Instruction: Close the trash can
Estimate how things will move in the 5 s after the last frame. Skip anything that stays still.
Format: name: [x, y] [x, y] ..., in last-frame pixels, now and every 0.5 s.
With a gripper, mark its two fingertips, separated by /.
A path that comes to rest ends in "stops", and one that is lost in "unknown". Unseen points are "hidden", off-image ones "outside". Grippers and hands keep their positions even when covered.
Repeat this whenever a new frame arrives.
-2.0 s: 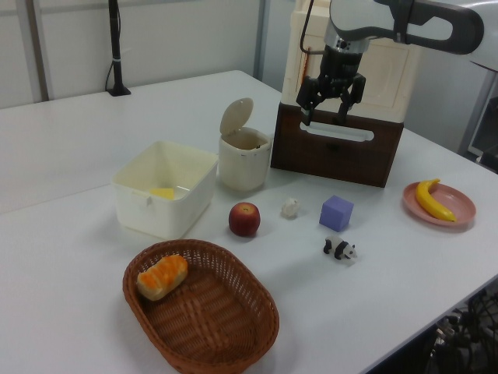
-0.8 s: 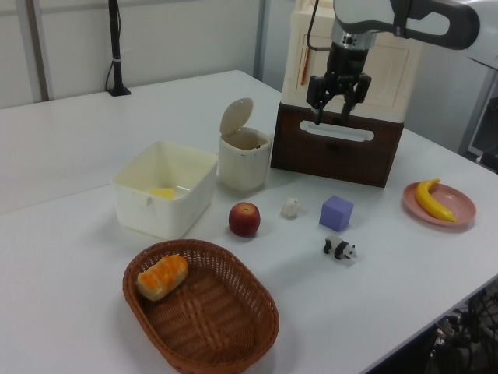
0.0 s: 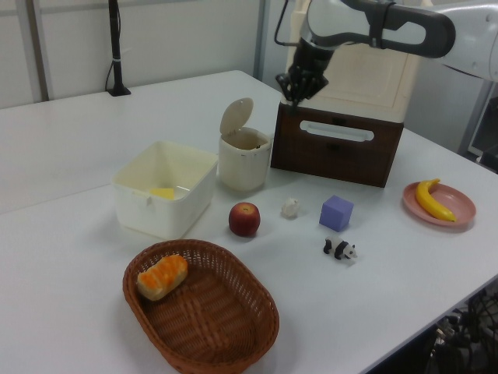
gripper: [290, 112]/[290, 112] [270, 89]/[269, 89] [259, 80]/[259, 80] [261, 85]/[261, 85] [255, 85]/[255, 85] [251, 87]/[250, 87] [249, 83]/[248, 83] [242, 88]/[241, 88] [242, 94]/[242, 94] [242, 95]/[241, 95] [241, 91]/[241, 91]

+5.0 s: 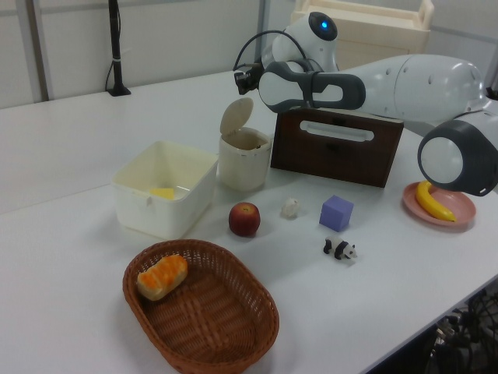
cream trash can lid: [237, 116] [237, 116] [237, 116] [237, 116] [237, 116] [237, 117] [239, 119] [241, 122] [241, 123] [243, 125] [244, 130]
gripper: [241, 91]/[241, 91] [241, 88]/[241, 88] [241, 88]/[241, 88] [239, 92]/[239, 92] [239, 94]/[239, 94] [241, 98]/[240, 98] [244, 100]/[244, 100] [244, 108]/[243, 108] [244, 110]/[244, 110] [248, 115]/[248, 115] [251, 124]/[251, 124]

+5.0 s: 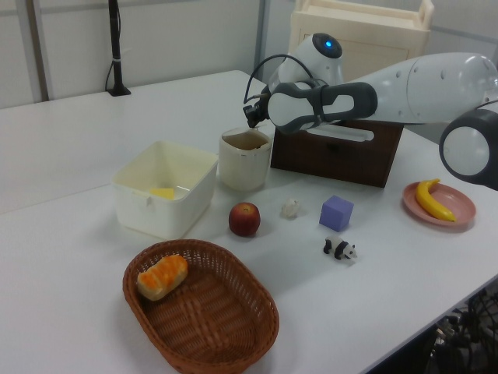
gripper: [251, 124]/[250, 124] [252, 131]/[252, 131] [254, 138]/[253, 138] [255, 142]/[254, 142] [255, 143]/[254, 143] [259, 118]/[259, 118] [290, 114]/[280, 115] [329, 126]/[302, 132] [353, 122]/[319, 125] stops

